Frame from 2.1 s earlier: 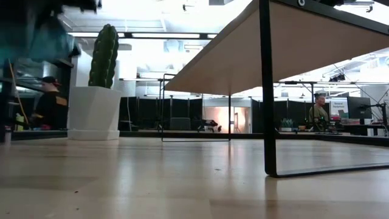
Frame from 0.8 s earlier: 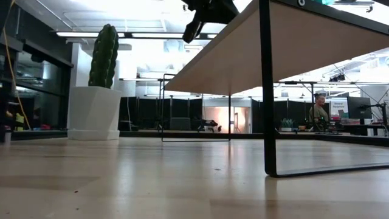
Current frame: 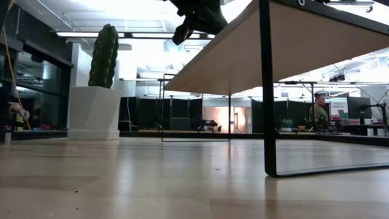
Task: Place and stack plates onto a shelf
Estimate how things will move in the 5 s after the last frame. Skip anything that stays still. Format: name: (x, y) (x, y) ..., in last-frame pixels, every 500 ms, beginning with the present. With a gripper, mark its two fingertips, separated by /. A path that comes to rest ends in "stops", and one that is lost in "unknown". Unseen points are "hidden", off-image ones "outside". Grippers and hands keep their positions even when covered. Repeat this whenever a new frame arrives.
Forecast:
robot's left gripper: (229, 36)/(229, 36) (227, 38)/(235, 25) (220, 0)/outside outside outside (49, 50)/(30, 25) outside outside outside outside (27, 91)/(27, 91)
robot's right gripper: (274, 14)/(279, 26) (274, 14)/(279, 26) (274, 13)/(279, 26) (274, 7)/(277, 22) (274, 2)/(276, 18) (267, 12)/(270, 27) (267, 16)/(270, 31) (268, 19)/(271, 33) stops

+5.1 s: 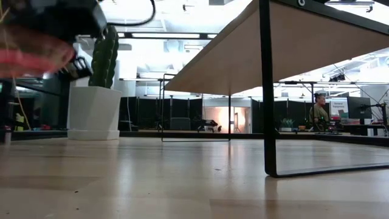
translucent red-orange plate: (21, 53) (81, 54) (141, 55) (201, 55) (200, 54) (211, 64) (211, 64) hidden hidden hidden hidden
robot's left gripper: (43, 73)/(43, 73) (160, 7)/(160, 7) (185, 48)/(185, 48) (176, 57)/(176, 57) (174, 53)/(174, 53) (188, 58)/(188, 58) (188, 59)/(189, 58) (185, 61)/(194, 55) (185, 55)/(196, 46) outside outside
robot's right gripper: (268, 20)/(272, 34) (269, 22)/(273, 35) (269, 22)/(272, 35) (268, 23)/(272, 36) (268, 24)/(273, 37) (268, 24)/(273, 37) (269, 26)/(274, 39) (269, 26)/(274, 39) (269, 25)/(273, 38) outside/(301, 9) outside

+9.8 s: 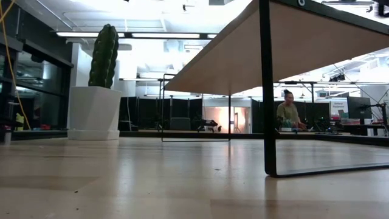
translucent green plate: hidden (274, 9) (261, 26) hidden hidden hidden hidden hidden hidden hidden hidden
robot's right gripper: outside (308, 26)/(308, 26) (310, 49)/(310, 49) (307, 52)/(307, 53) (303, 40)/(310, 56) (298, 41)/(305, 57) (295, 31)/(301, 45) outside outside outside outside

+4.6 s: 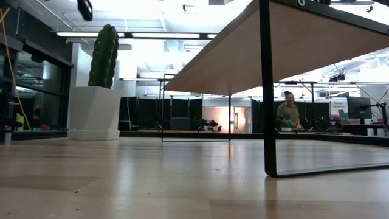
robot's left gripper: outside outside (96, 12)/(96, 12) (103, 45)/(103, 45) (104, 55)/(104, 54) stops
robot's right gripper: outside outside outside outside outside (322, 15)/(322, 15) (308, 53)/(308, 53) (308, 60)/(308, 60) stops

